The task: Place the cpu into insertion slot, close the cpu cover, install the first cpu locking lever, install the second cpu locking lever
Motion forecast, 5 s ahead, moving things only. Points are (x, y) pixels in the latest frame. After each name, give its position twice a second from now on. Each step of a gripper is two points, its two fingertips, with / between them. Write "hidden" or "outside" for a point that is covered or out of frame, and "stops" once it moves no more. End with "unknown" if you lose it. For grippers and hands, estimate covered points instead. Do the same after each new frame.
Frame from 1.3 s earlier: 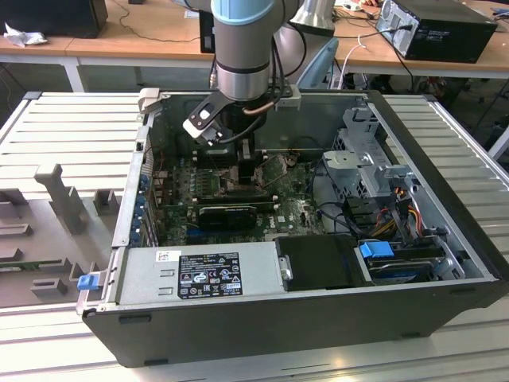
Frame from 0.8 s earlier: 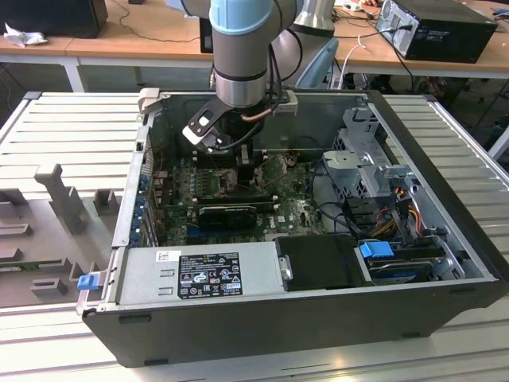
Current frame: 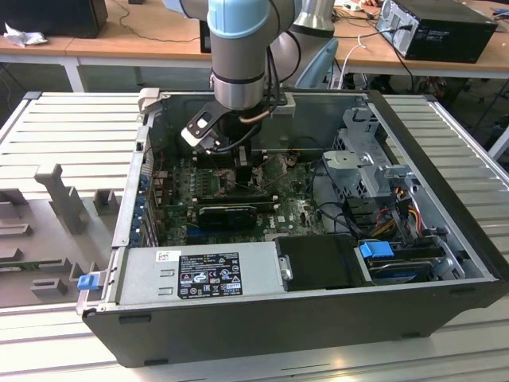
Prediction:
gripper: (241, 190)/(239, 174) (241, 191)/(239, 176) (241, 193)/(238, 174) (241, 191)/(238, 172) (241, 187)/(239, 174) (240, 181)/(240, 179) (240, 180)/(240, 180) stops

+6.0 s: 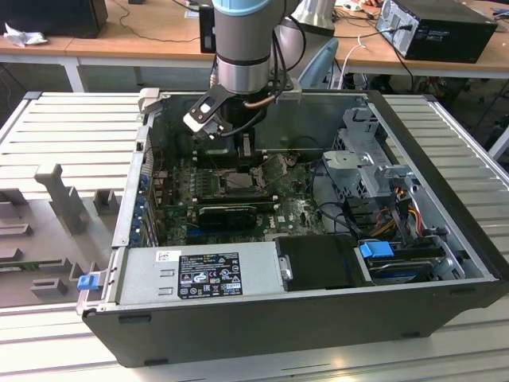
gripper: (243, 174)/(243, 174) (243, 171)/(243, 171) (244, 170)/(244, 169) (244, 168)/(244, 168) (244, 167)/(244, 167) (244, 166)/(244, 166) (244, 165)/(244, 164) (246, 164)/(246, 164) (253, 164)/(253, 164) (255, 163)/(255, 163) (259, 159)/(259, 159)

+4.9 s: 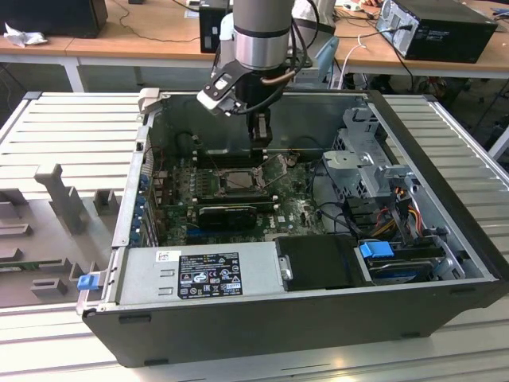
gripper: (257, 159)/(257, 159) (271, 159)/(271, 159) (275, 159)/(275, 159) (282, 159)/(282, 159) (291, 160)/(291, 160) (299, 163)/(299, 163) (297, 167)/(297, 167) (292, 167)/(292, 167) (287, 167)/(287, 167) (284, 167)/(284, 167) (278, 167)/(278, 167)

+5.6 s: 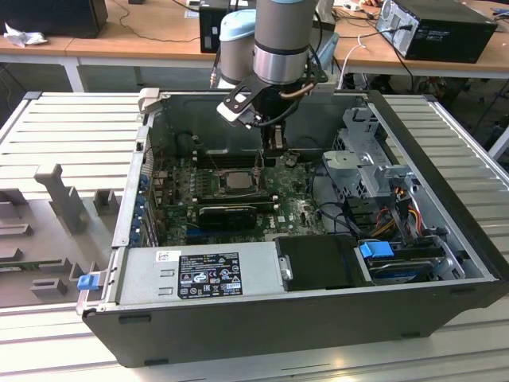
metal CPU cover: (258, 167) (253, 171) (247, 175) (241, 179) stops
gripper: (267, 168)/(267, 168) (260, 170)/(260, 170) (257, 173)/(257, 173) (245, 175)/(245, 175) (240, 175)/(240, 175) (238, 175)/(238, 175) (238, 174)/(238, 174) (238, 171)/(238, 171) (238, 165)/(238, 165) stops

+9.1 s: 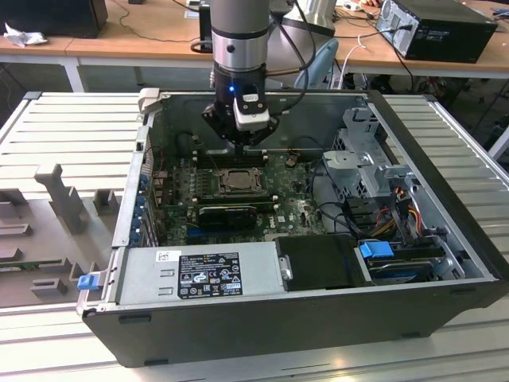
gripper: (241, 161)/(240, 161) (240, 161)/(240, 161) (240, 161)/(240, 161) (240, 161)/(239, 161) (236, 162)/(236, 162) (224, 162)/(224, 162) (218, 162)/(218, 162) (214, 162)/(214, 163) (205, 163)/(204, 163) (199, 160)/(199, 160) (198, 154)/(197, 154)

